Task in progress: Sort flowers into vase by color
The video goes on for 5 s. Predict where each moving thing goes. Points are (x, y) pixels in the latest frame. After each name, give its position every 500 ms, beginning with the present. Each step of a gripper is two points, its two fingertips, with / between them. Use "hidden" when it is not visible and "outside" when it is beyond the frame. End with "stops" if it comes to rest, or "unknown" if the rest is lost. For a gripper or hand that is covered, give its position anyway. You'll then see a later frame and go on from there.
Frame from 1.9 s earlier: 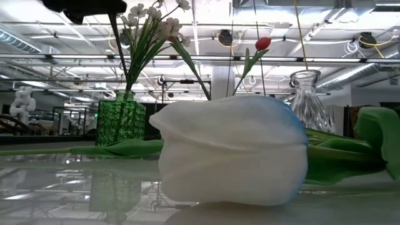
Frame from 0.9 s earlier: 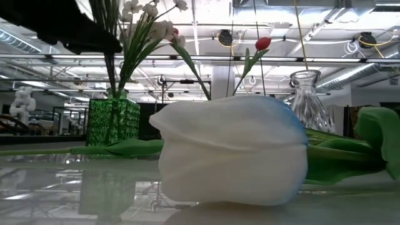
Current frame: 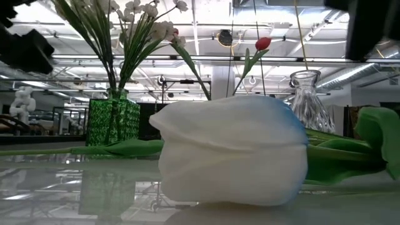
clear glass vase: (309, 119) (309, 119) (301, 119) stops
white blossom sprig: (306, 137) (306, 137) (297, 141) (277, 85) hidden hidden hidden hidden (118, 1) (110, 5) (124, 9)
robot's left gripper: (50, 71)/(5, 46) (10, 63)/outside outside outside outside outside outside outside outside outside outside
robot's right gripper: (381, 29)/(348, 53) (355, 135)/(335, 126) (343, 166)/(334, 158) (296, 107)/(296, 107) outside outside outside outside outside outside outside

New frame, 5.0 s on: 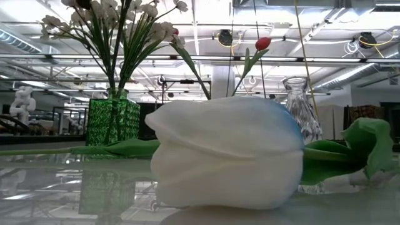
white blossom sprig: (141, 45) (143, 45) (144, 45) (146, 45) (149, 46) (152, 46) stops
white blossom sprig: (95, 46) (99, 48) (102, 50) stops
white blossom sprig: (124, 9) (129, 16) (134, 23) (139, 29) (141, 32) (143, 35) stops
robot's left gripper: outside outside (152, 2)/(152, 1) (144, 24)/(145, 18) (109, 3)/outside (5, 1)/outside (30, 129)/outside (38, 162)/(13, 170) (21, 163)/(19, 163) outside outside

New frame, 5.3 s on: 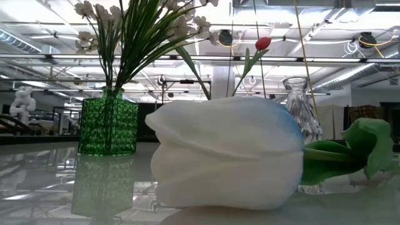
tulip with green leaves: hidden hidden hidden hidden hidden hidden (277, 6) (278, 13) (275, 16) (269, 19) (266, 21)
robot's right gripper: outside outside outside outside outside outside outside outside outside (265, 2)/(266, 3) outside/(283, 2)

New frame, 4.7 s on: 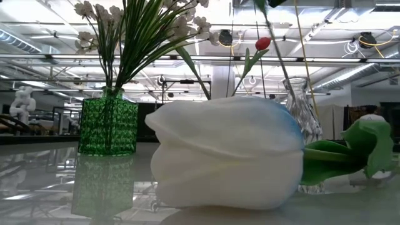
robot's right gripper: (268, 2)/(271, 7) outside (340, 66)/(345, 65) (338, 130)/(342, 130) (330, 149)/(334, 148) (330, 154)/(330, 154) (317, 108)/(317, 108) (329, 82)/(329, 82) (314, 26)/(314, 26) outside outside

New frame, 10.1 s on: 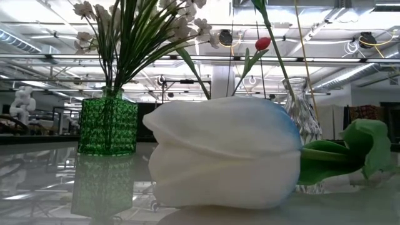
tulip with green leaves: hidden hidden (323, 11) hidden hidden (305, 8) (292, 12) (292, 16) (295, 19) (303, 22) (313, 26)
robot's right gripper: outside outside outside outside outside outside outside (278, 2)/(278, 4) (283, 18)/(284, 27) (304, 0)/(301, 25) (320, 23)/(314, 50)

